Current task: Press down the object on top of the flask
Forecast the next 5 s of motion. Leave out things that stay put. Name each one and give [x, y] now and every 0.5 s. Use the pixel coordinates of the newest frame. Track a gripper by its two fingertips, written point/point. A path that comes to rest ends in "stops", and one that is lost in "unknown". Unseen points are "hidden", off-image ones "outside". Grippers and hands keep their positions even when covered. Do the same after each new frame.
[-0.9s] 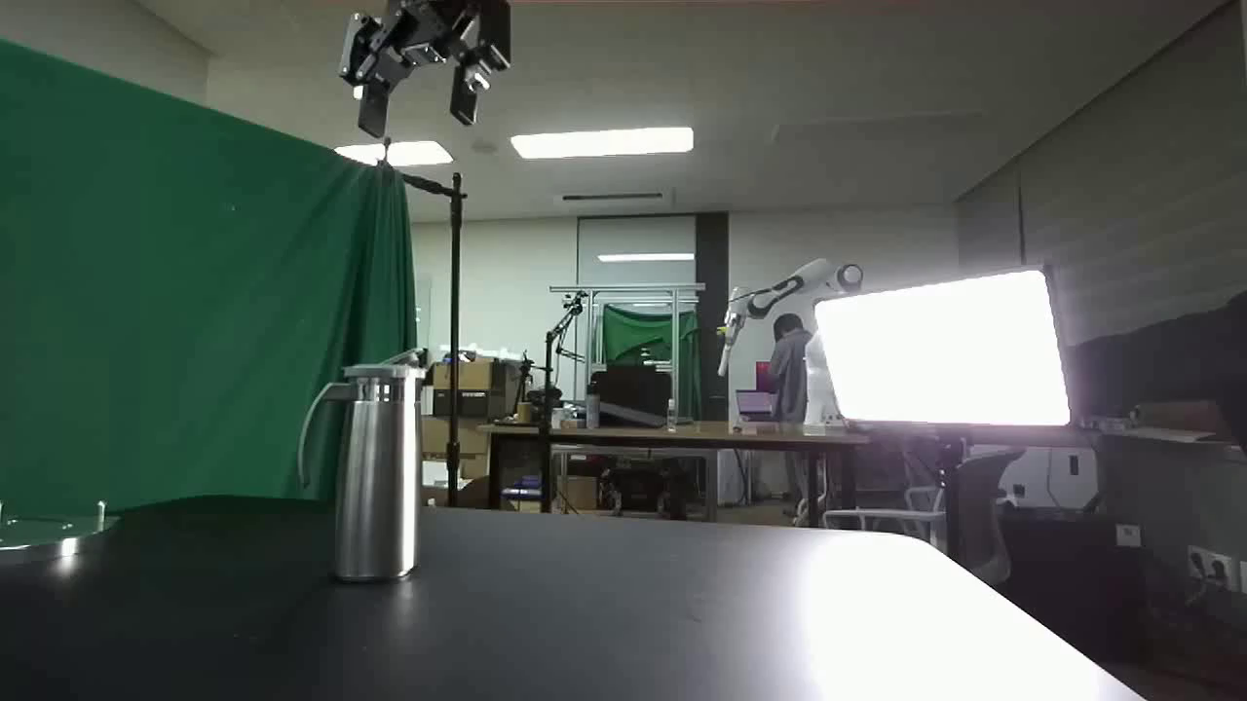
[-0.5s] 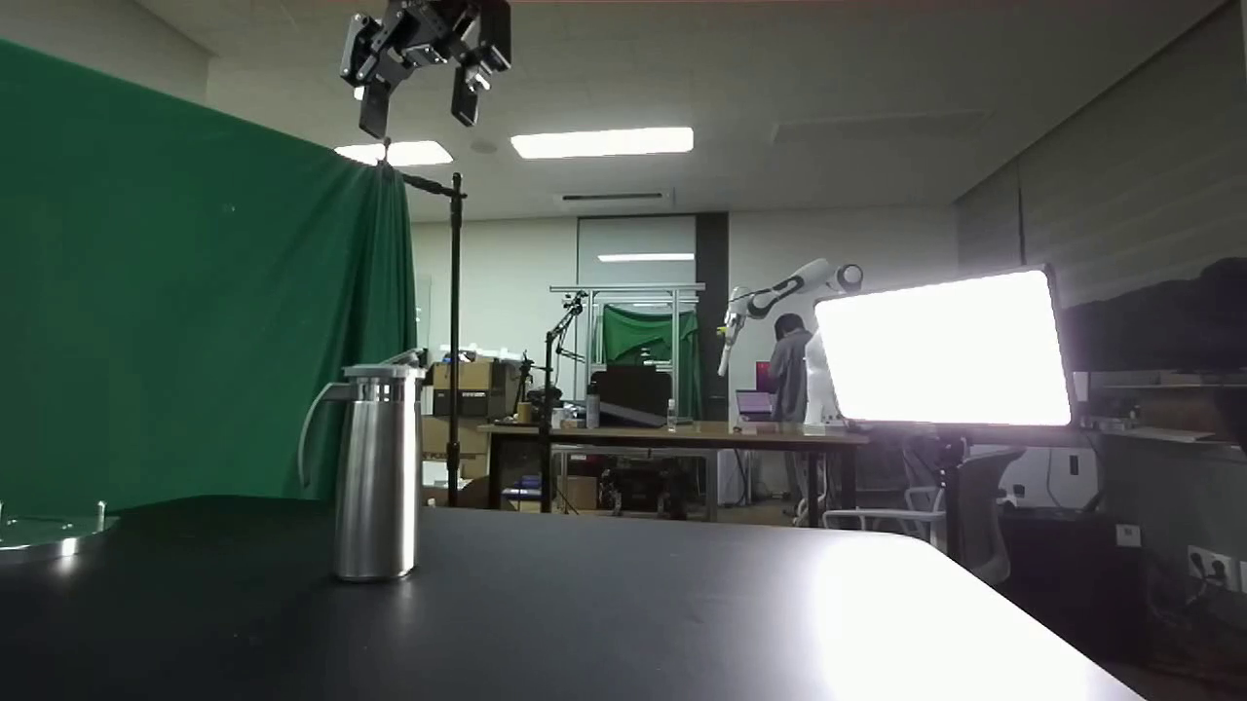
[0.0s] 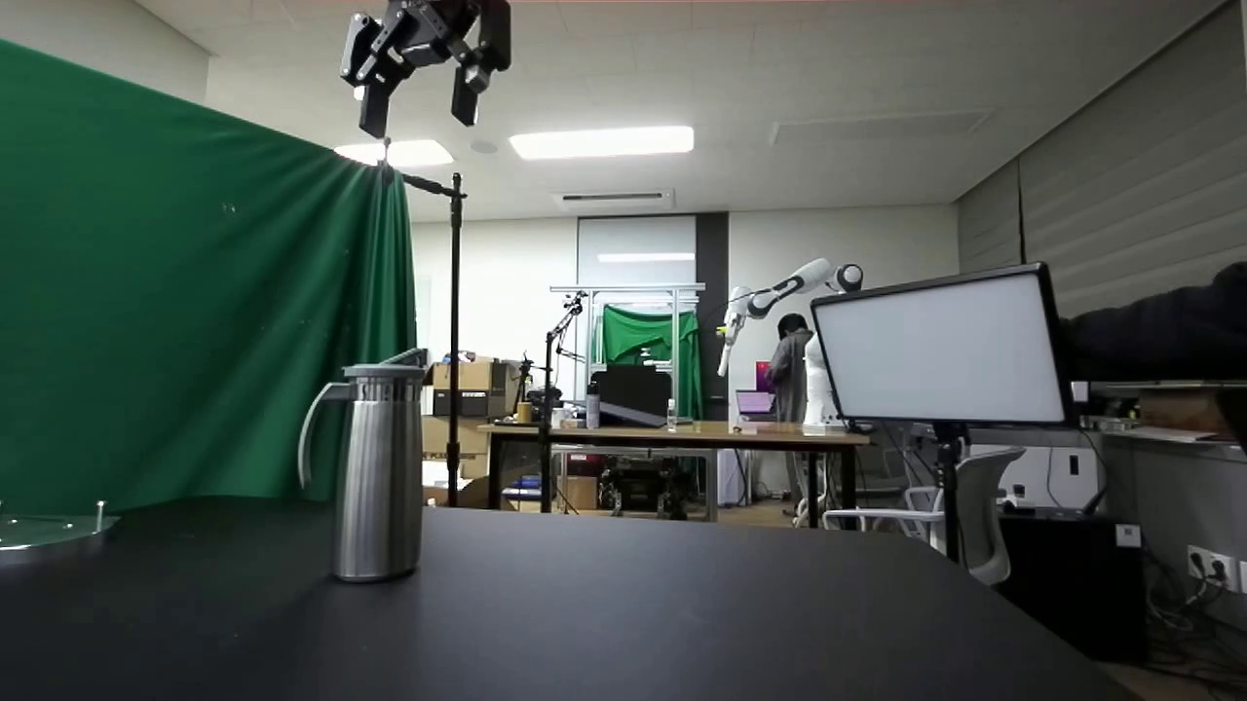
black robot gripper: [372, 134]/[464, 123] [372, 134]/[464, 123] [372, 134]/[464, 123] [372, 135]/[464, 123] [385, 155]/[469, 142] [431, 213]/[489, 204] [463, 227]/[482, 223] [470, 218]/[477, 218] [470, 218]/[477, 218] [465, 224]/[472, 224] [454, 235]/[460, 235]

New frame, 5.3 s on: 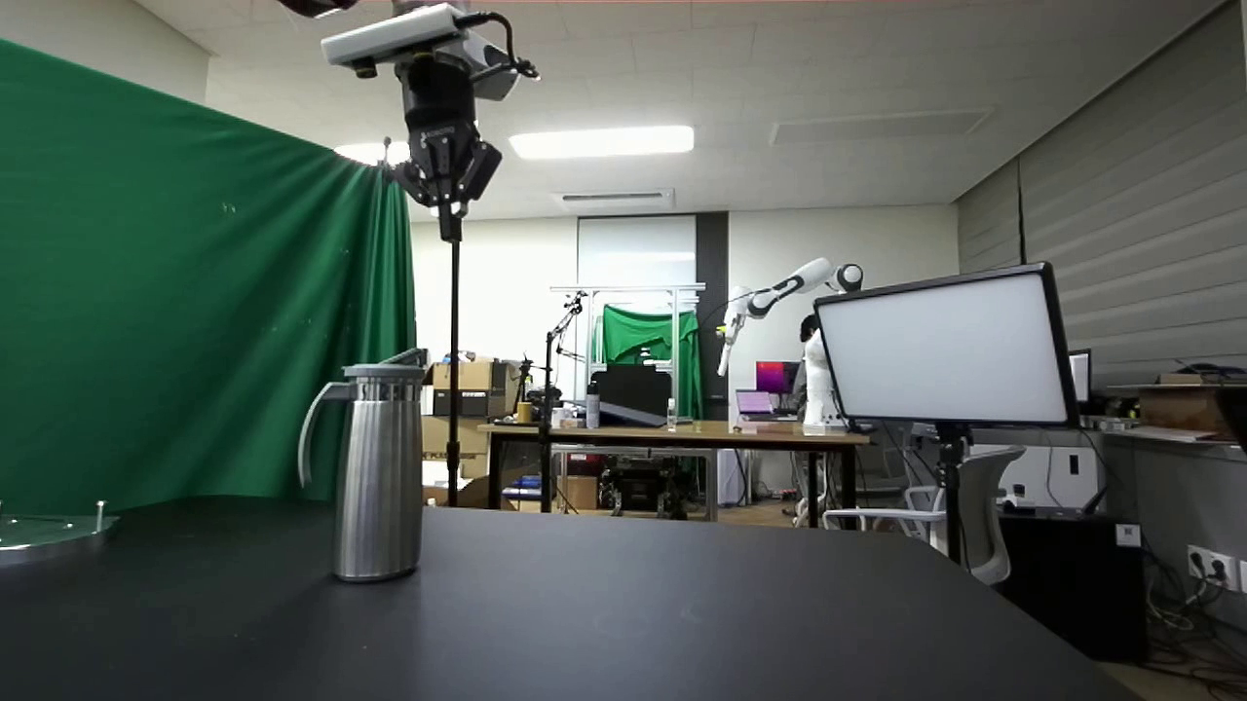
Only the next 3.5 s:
black robot gripper: [448, 241]/[454, 241] [424, 285]/[431, 285] [404, 326]/[412, 326] [407, 346]/[415, 346] [409, 361]/[417, 361] [407, 345]/[415, 345] [387, 302]/[410, 297] [345, 261]/[403, 245]

